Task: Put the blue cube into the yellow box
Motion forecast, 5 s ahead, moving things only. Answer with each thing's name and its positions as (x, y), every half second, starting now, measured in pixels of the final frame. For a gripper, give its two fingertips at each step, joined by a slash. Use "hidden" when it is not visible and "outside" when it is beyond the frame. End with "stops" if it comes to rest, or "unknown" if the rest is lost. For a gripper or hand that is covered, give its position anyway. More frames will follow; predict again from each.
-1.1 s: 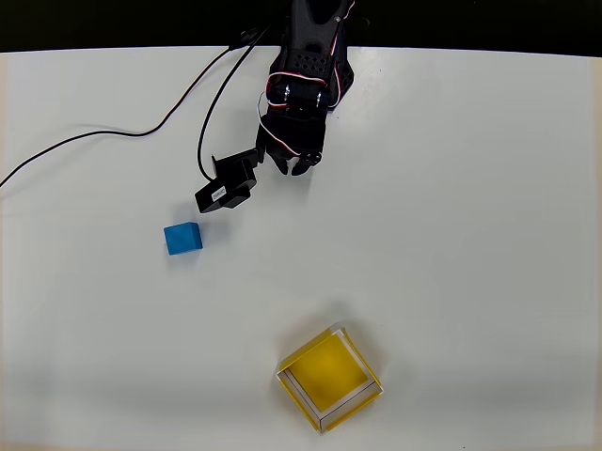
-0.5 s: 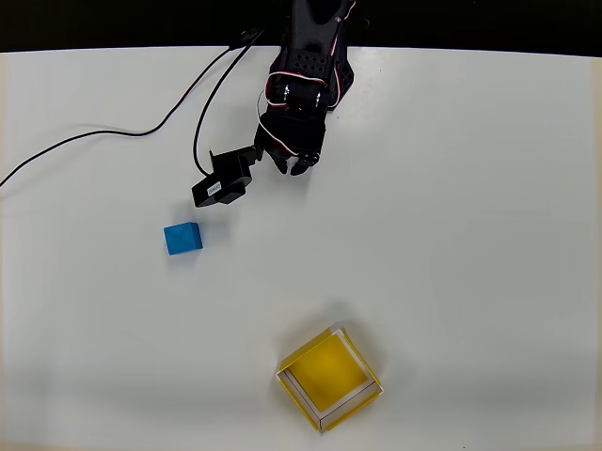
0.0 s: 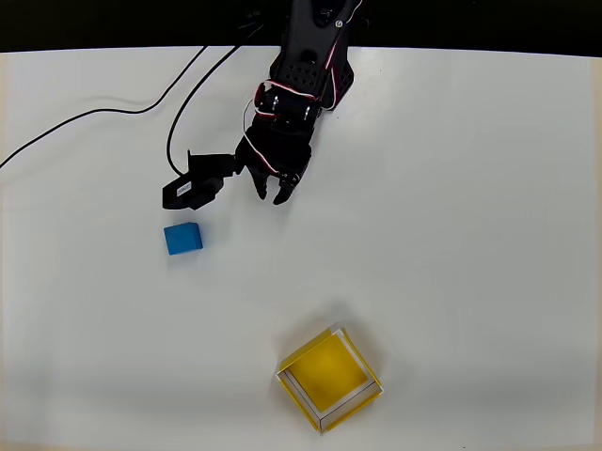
blue cube: (183, 239) (183, 239) (183, 239) (182, 239) (180, 239) (179, 239) (170, 239) (204, 290) (237, 342) (270, 384) (300, 384)
gripper: (263, 200)/(269, 203) (186, 222)/(224, 263) (161, 221)/(197, 264) (162, 224)/(197, 265) (161, 229)/(192, 263) (164, 232)/(189, 257) (163, 233)/(181, 249) (166, 262)/(187, 277) (225, 335)/(253, 343) (255, 404)/(285, 409) (299, 414)/(327, 416)

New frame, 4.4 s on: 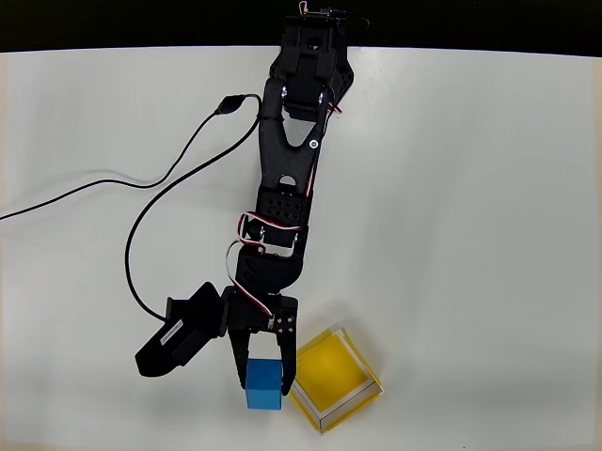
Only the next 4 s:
blue cube: (264, 383) (294, 384) (324, 385) (331, 380) (345, 385) stops
gripper: (247, 393)/(276, 399) (287, 418)/(316, 421) (318, 397)/(345, 399) (318, 388)/(344, 390) (316, 387)/(356, 389) (278, 385)/(292, 385) (233, 313)/(233, 313) (246, 238)/(246, 238) (268, 206)/(268, 206)

